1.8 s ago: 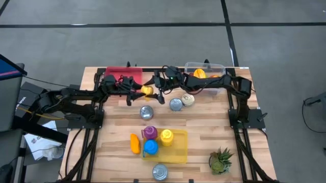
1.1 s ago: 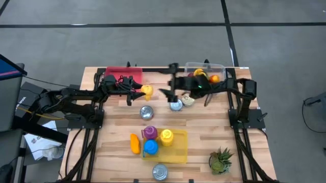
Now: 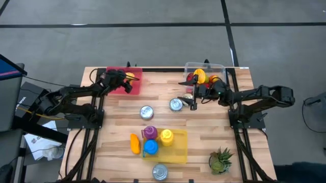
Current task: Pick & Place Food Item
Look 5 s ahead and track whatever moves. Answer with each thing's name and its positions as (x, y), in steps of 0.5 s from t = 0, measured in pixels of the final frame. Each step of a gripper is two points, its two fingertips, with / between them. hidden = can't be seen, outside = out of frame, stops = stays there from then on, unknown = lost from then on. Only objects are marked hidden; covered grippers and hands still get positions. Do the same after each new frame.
orange toy mango: (135, 144) (135, 144) (135, 144) (135, 144) (135, 144) (135, 144) (136, 145) (134, 145) (128, 134) (127, 116) (134, 86)
robot's left gripper: (125, 75)/(130, 79) (126, 73)/(134, 79) (137, 98)/(138, 106) (131, 125)/(127, 135) (135, 131)/(128, 137) (137, 136)/(129, 141) (139, 141)/(130, 146) (137, 142)/(132, 147) (133, 132)/(130, 140) (132, 114)/(131, 122) (136, 85)/(139, 91)
robot's right gripper: (177, 97)/(178, 84) (177, 97)/(178, 84) (177, 98)/(177, 86) (176, 101)/(177, 89) (176, 102)/(177, 90) (177, 103)/(177, 92) stops

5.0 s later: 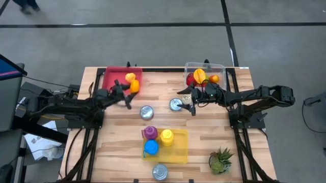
orange toy mango: (134, 86) (130, 77) (131, 82) (132, 84) stops
robot's left gripper: (136, 85)/(139, 91) (129, 76)/(134, 80) (127, 76)/(135, 82) (135, 75)/(141, 82) (135, 79)/(139, 86) (134, 80)/(138, 86) (131, 74)/(138, 79) (125, 70)/(133, 75) (123, 73)/(131, 78) (124, 74)/(131, 78) (126, 75)/(127, 75)

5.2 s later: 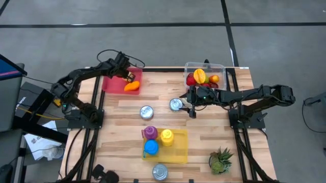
yellow toy pear: (129, 76) (131, 76) (131, 75) (132, 75) (130, 75) (127, 78) (128, 75) (147, 70) (173, 70) (190, 74) (196, 79)
robot's left gripper: (127, 74)/(127, 74) (131, 74)/(133, 75) (128, 75)/(134, 79) (131, 72)/(136, 77) (129, 71)/(136, 77) (124, 76)/(132, 82) (126, 74)/(132, 79) (154, 66)/(158, 72) (180, 66)/(181, 73) (195, 70)/(195, 78) (195, 64)/(197, 75)
robot's right gripper: (179, 108)/(179, 98) (179, 109)/(179, 99) (180, 111)/(180, 101) (180, 113)/(180, 103) (181, 114)/(181, 104) (182, 115)/(181, 104) (182, 115)/(181, 104) (174, 111)/(173, 100) (179, 105)/(180, 92) stops

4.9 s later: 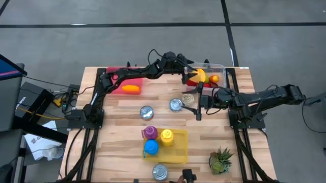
orange toy mango: (131, 88) (131, 88) (131, 88) (131, 89) (130, 89) (133, 85) (153, 72) (176, 73) (187, 71) (190, 72) (193, 74)
robot's left gripper: (194, 64)/(197, 75) (175, 64)/(177, 74) (132, 68)/(137, 76) (129, 80)/(132, 88) (129, 86)/(132, 93) (130, 85)/(132, 89) (156, 69)/(158, 75) (179, 71)/(180, 77) (191, 67)/(191, 74) (195, 73)/(195, 79) (194, 69)/(195, 79)
robot's right gripper: (181, 106)/(182, 94) (182, 107)/(183, 95) (183, 111)/(184, 99) (184, 111)/(184, 99) (184, 112)/(184, 100) (184, 112)/(184, 100) (183, 109)/(183, 97) (184, 106)/(186, 94) (189, 110)/(191, 97) stops

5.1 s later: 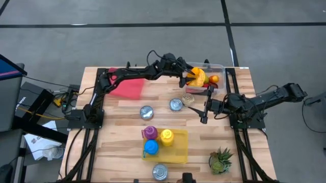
silver tin can: (147, 113) (147, 113) (147, 113) (147, 113) (147, 113) (148, 113) (147, 112) (143, 107) (138, 100) (131, 84) (128, 82)
robot's left gripper: (194, 69)/(195, 79) (186, 67)/(185, 77) (149, 80)/(151, 90) (139, 92)/(142, 100) (136, 103)/(139, 108) (139, 108)/(144, 113) (142, 111)/(142, 111) (140, 108)/(140, 108) (135, 94)/(135, 94) (124, 79)/(124, 79) (124, 77)/(124, 77)
robot's right gripper: (188, 107)/(191, 95) (188, 106)/(191, 94) (184, 106)/(186, 95) (176, 110)/(177, 100) (178, 109)/(178, 100) stops

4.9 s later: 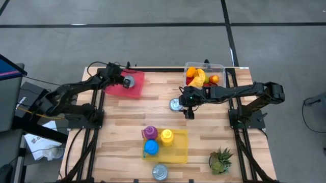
flat blue-labelled tin can: (176, 105) (175, 104) (174, 104) (173, 101) (167, 94) (160, 88) (157, 90) (153, 91) (151, 93) (150, 94) (148, 90)
robot's left gripper: (124, 77)/(124, 77) (123, 72)/(126, 74) (130, 71)/(134, 75) (132, 72)/(135, 76) (132, 72)/(135, 75) (134, 74)/(136, 78) (128, 72)/(131, 75) (129, 70)/(131, 73) (129, 76)/(133, 81) (129, 75)/(134, 81) (134, 78)/(138, 86)
robot's right gripper: (179, 111)/(179, 101) (182, 115)/(180, 105) (180, 111)/(178, 103) (178, 108)/(178, 108) (174, 103)/(174, 103) (159, 90)/(159, 90) (145, 85)/(145, 85) (144, 86)/(144, 86) (145, 85)/(145, 85) (155, 87)/(155, 87) (152, 85)/(156, 78)

